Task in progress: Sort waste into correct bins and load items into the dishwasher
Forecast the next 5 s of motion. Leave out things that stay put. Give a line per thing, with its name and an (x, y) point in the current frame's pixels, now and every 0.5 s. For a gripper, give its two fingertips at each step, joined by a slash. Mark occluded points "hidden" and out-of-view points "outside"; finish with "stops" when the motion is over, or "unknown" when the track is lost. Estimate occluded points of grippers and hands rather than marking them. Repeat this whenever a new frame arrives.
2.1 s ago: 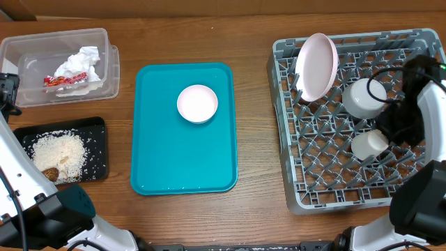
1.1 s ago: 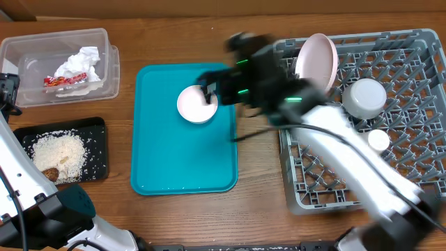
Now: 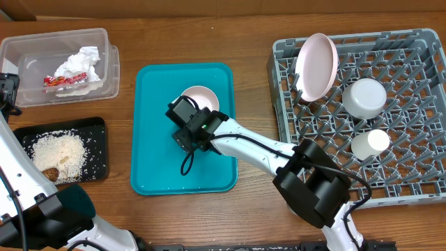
small pink bowl: (199, 104) (204, 113) (209, 120) (210, 120) (210, 120) (209, 122) (208, 122) (209, 122) (210, 123) (213, 125) hidden
robot's right gripper: (184, 139)/(204, 122) (195, 138)/(206, 128) (186, 139)/(195, 130) (190, 142)/(198, 135) (191, 142)/(198, 136) (193, 141)/(198, 137) (190, 140)/(197, 134) (191, 141)/(196, 136) (193, 143)/(199, 139) (196, 138)/(196, 138) (276, 47)/(276, 47)

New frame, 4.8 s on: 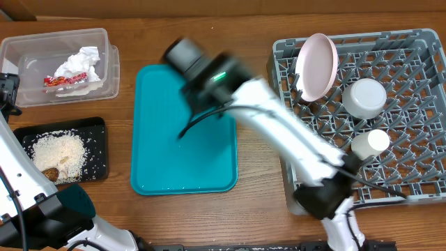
small pink bowl: hidden (415, 53) (422, 100) (420, 110) (417, 117) (414, 125) (420, 156) (420, 165) stops
robot's right gripper: (204, 97)/(204, 97) (408, 36)/(408, 36) (432, 88)/(432, 88) (434, 101)/(434, 101) (426, 107)/(426, 107) (431, 116)/(431, 117) (442, 132)/(441, 133) outside (399, 105)/(402, 109) (338, 148)/(371, 159) (337, 154)/(369, 167)

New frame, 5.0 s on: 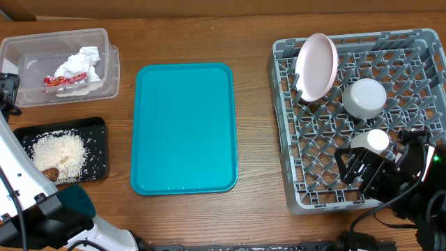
robot's left gripper: outside/(7, 99) outside/(7, 99) outside/(7, 99) outside/(7, 99) outside/(7, 99) outside/(7, 99) outside/(7, 99) outside/(7, 99) outside/(8, 100) (17, 123)/(48, 87) (115, 119)/(152, 113)
robot's right gripper: (337, 154)/(369, 167) (335, 142)/(368, 149) (299, 151)/(329, 135) (314, 145)/(348, 138) (323, 142)/(358, 140) (325, 141)/(362, 140) stops

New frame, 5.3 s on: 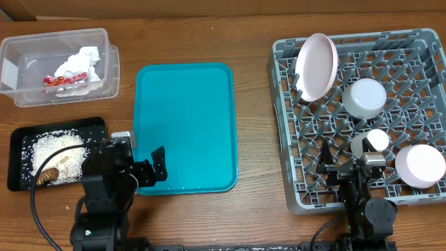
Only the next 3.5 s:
robot's left gripper: (127, 152)/(162, 149) (132, 148)/(166, 149) (127, 147)/(163, 149) (119, 148)/(156, 148) stops

